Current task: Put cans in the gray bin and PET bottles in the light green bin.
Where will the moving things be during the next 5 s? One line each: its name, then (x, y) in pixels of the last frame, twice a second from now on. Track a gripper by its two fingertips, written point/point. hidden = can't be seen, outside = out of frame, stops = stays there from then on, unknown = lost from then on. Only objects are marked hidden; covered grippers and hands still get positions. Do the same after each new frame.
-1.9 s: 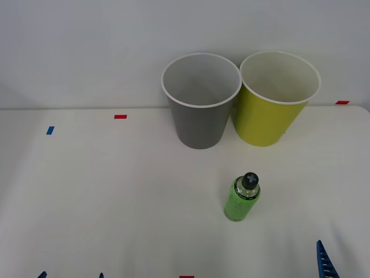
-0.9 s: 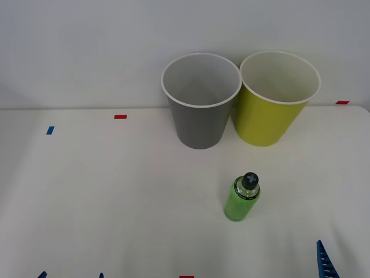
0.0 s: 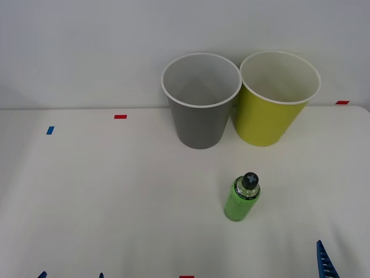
green PET bottle with black cap: (242, 198) (242, 198) (242, 198) (242, 198) (242, 198) (242, 198) (243, 196) (245, 188) (247, 180) (251, 152) (260, 118)
robot's right gripper: (322, 243)/outside (310, 241)/(358, 239) (265, 240)/(308, 228) (235, 223)/(274, 206) (225, 206)/(262, 189) (225, 195)/(261, 179) (230, 190)/(253, 180) (240, 186)/(244, 184) (237, 177)/(242, 175) (241, 139)/(247, 137) (250, 110)/(255, 108)

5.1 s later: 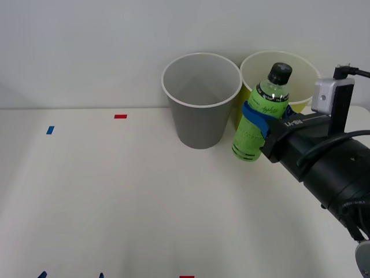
green PET bottle with black cap: (261, 114) (287, 48) (298, 39) (309, 35) (320, 30) (309, 30) (289, 63) (270, 96) (263, 108) (260, 107) (257, 106)
robot's right gripper: (253, 102)/(258, 101) (282, 28)/(288, 29) (299, 6)/(305, 7) (317, 8)/(322, 8) (317, 11)/(323, 11) (303, 12)/(308, 12) (291, 12)/(310, 12) (279, 17)/(326, 15) (300, 78)/(348, 78) (313, 129)/(362, 130) (316, 154)/(367, 154)

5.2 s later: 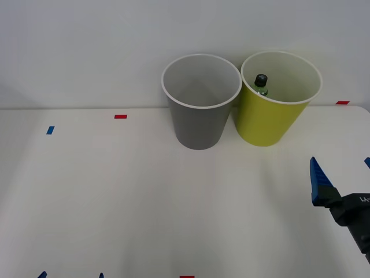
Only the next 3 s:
robot's right gripper: (316, 160)/(366, 160) (320, 194)/outside (314, 233)/(366, 236) (320, 258)/outside (319, 274)/outside stops

